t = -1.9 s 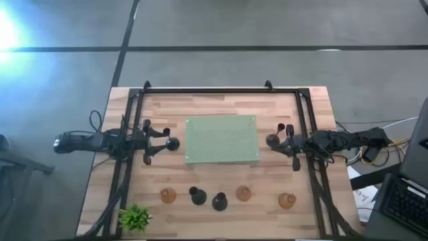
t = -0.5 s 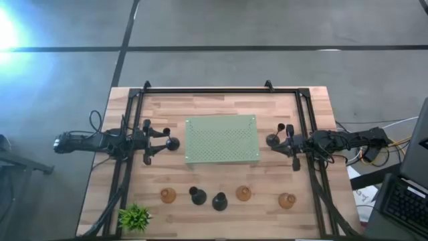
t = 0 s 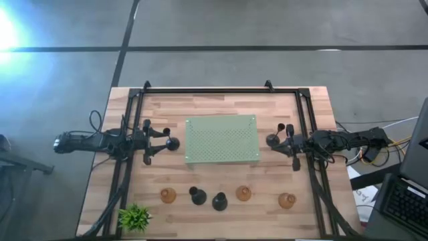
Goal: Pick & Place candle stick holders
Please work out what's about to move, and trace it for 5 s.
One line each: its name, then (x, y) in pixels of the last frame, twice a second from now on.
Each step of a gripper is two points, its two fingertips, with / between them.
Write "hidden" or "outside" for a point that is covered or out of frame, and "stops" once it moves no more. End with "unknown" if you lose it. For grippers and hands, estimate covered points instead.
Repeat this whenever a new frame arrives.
robot's right gripper: (271, 149)/(271, 149) (279, 146)/(279, 146) (266, 147)/(266, 147) (243, 181)/(243, 181) (233, 188)/(233, 188) (240, 185)/(240, 185) (247, 185)/(247, 185) (255, 191)/(256, 187) (282, 191)/(284, 188) (290, 195)/(294, 189) (292, 197)/(296, 190)

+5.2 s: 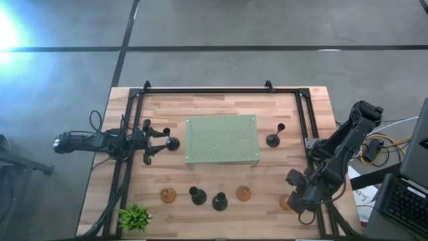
amber glass candlestick holder: (288, 201) (286, 200) (281, 195) (272, 181) (256, 149) (251, 134) stops
robot's right gripper: (292, 199)/(296, 193) (291, 200)/(293, 196) (292, 203)/(293, 202) (277, 176)/(277, 176) (260, 145)/(260, 144) (254, 129)/(254, 129) (253, 129)/(253, 129) (251, 130)/(251, 130) (251, 129)/(251, 128) (252, 130)/(252, 127) (250, 131)/(250, 125)

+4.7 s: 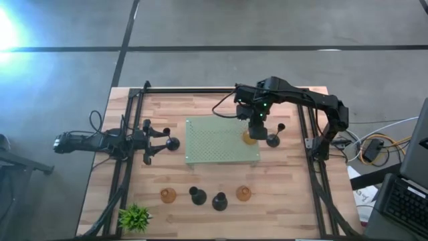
robot's right gripper: (251, 131)/(251, 126) (249, 128)/(249, 122) (253, 129)/(253, 124) (266, 159)/(265, 156) (265, 182)/(265, 180) (261, 197)/(261, 195) (255, 195)/(256, 187) (248, 197)/(249, 186) (241, 197)/(243, 187) (239, 196)/(240, 187) (235, 192)/(237, 183)

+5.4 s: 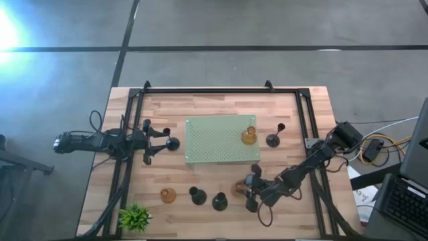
amber glass candlestick holder: (239, 189) (243, 189) (239, 166) (231, 145) (228, 128) (224, 123) (222, 125) (224, 127) stops
robot's right gripper: (235, 189)/(236, 184) (241, 187)/(241, 182) (237, 165)/(236, 158) (232, 147)/(229, 141) (228, 127)/(224, 122) (223, 122)/(219, 119) (220, 126)/(216, 122) (224, 129)/(220, 126) stops

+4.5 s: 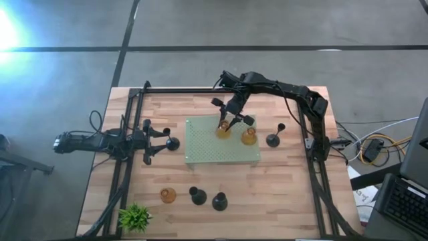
robot's right gripper: (224, 131)/(220, 128) (222, 129)/(217, 126) (220, 128)/(214, 123) (220, 125)/(214, 119) (225, 121)/(218, 115) (217, 106)/(216, 104) (220, 113)/(220, 113) (218, 121)/(218, 121) (218, 123)/(218, 123) (220, 124)/(220, 124) (221, 130)/(221, 130)

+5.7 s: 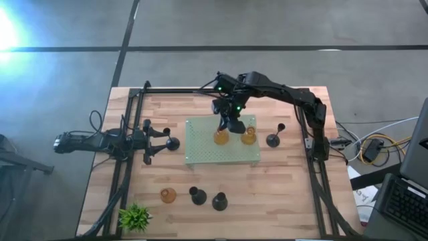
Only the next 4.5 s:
robot's left gripper: (168, 135)/(169, 145) (168, 135)/(169, 145) (168, 135)/(169, 145) (169, 135)/(169, 145) (169, 135)/(168, 144) (169, 136)/(169, 145) (169, 135)/(169, 144) (168, 140)/(166, 150) (166, 149)/(163, 159) (168, 167)/(163, 176)
robot's right gripper: (220, 130)/(220, 130) (228, 123)/(228, 123) (248, 139)/(248, 139) (260, 159)/(260, 159) (271, 151)/(271, 151) (273, 134)/(273, 134) (278, 128)/(278, 128) stops

